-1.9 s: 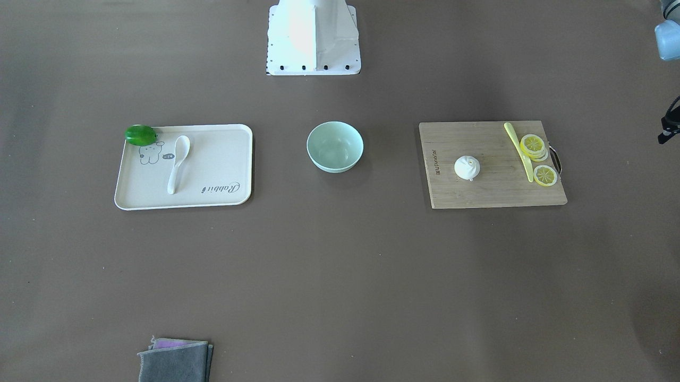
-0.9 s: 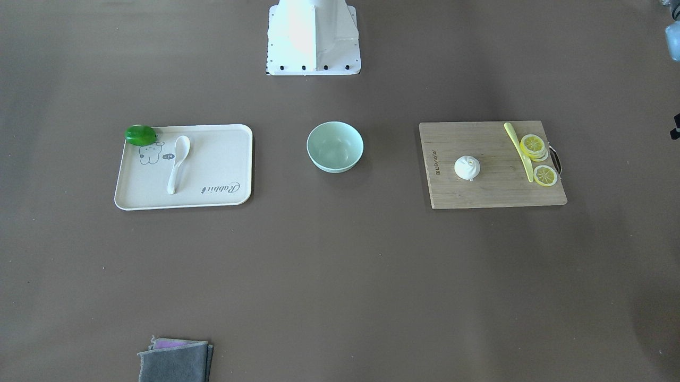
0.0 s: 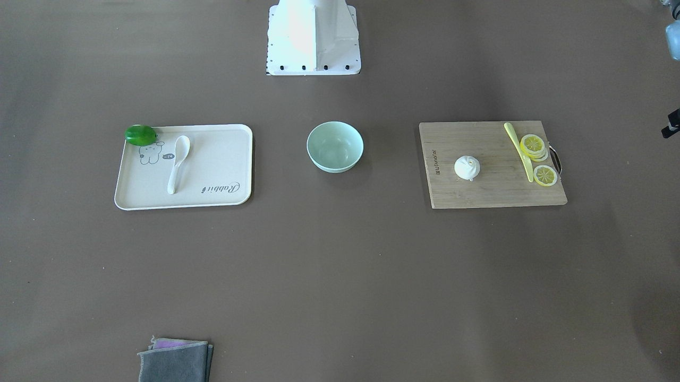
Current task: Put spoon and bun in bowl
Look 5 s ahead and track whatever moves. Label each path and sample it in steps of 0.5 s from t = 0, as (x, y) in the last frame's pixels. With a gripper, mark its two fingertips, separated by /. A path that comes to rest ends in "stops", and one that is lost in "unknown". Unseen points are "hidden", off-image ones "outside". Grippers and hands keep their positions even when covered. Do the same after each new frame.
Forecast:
white spoon: (178, 162) (178, 162) (178, 162) (178, 162) (178, 162) (178, 162) (178, 162) (178, 163) (177, 163) (213, 156) (262, 138)
robot's left gripper: outside/(665, 135) outside/(663, 136) outside/(663, 138) outside/(664, 142) outside/(664, 143) outside/(664, 144) outside/(664, 144) outside/(665, 147) outside/(661, 150) (661, 156)/(626, 157) (579, 155)/(545, 158)
robot's right gripper: outside outside (81, 161)/(47, 160) (164, 157)/(131, 155) (188, 159)/(158, 156) (186, 164)/(162, 162) (187, 169)/(164, 167) (183, 171)/(168, 169) (179, 171)/(177, 170) (209, 168)/(206, 168) (264, 148)/(262, 147)

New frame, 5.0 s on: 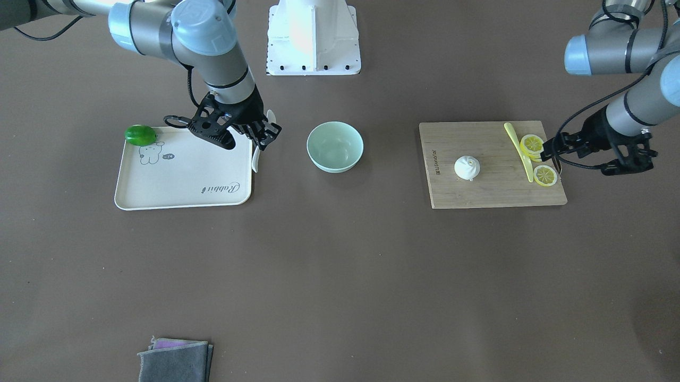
white spoon: (262, 138) (312, 115) (320, 127) (325, 141) (330, 155) stops
white bun: (466, 168) (466, 168) (466, 168) (466, 168) (466, 168) (466, 169) (465, 170) (442, 162) (411, 153) (383, 147) (356, 143)
robot's left gripper: (579, 155)/(545, 158) (535, 155)/(502, 159) (511, 154)/(478, 159) (498, 147)/(465, 153) (485, 145)/(452, 151) (472, 153)/(448, 157) (462, 157)/(461, 157) (454, 151)/(453, 151) (390, 133)/(390, 134) (351, 117)/(350, 117) (354, 112)/(336, 117)
robot's right gripper: (264, 148)/(262, 147) (314, 123)/(312, 122) (322, 140)/(320, 139) (322, 154)/(319, 152) (327, 161)/(310, 149) (320, 160)/(294, 141) (316, 157)/(289, 138) (308, 154)/(282, 135) (271, 155)/(242, 137) (241, 157)/(209, 141) (231, 160)/(200, 143)

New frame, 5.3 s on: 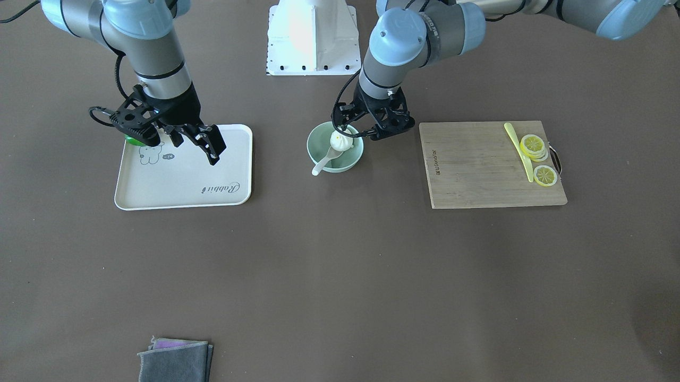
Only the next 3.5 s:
robot's left gripper: (377, 117)/(344, 126) (459, 142)/(423, 146) (575, 169)/(533, 166) (659, 163)/(617, 157) outside/(674, 145) outside outside outside
robot's right gripper: (215, 162)/(182, 146) (154, 168)/(114, 157) (96, 181)/(53, 172) (13, 182)/outside outside outside outside outside

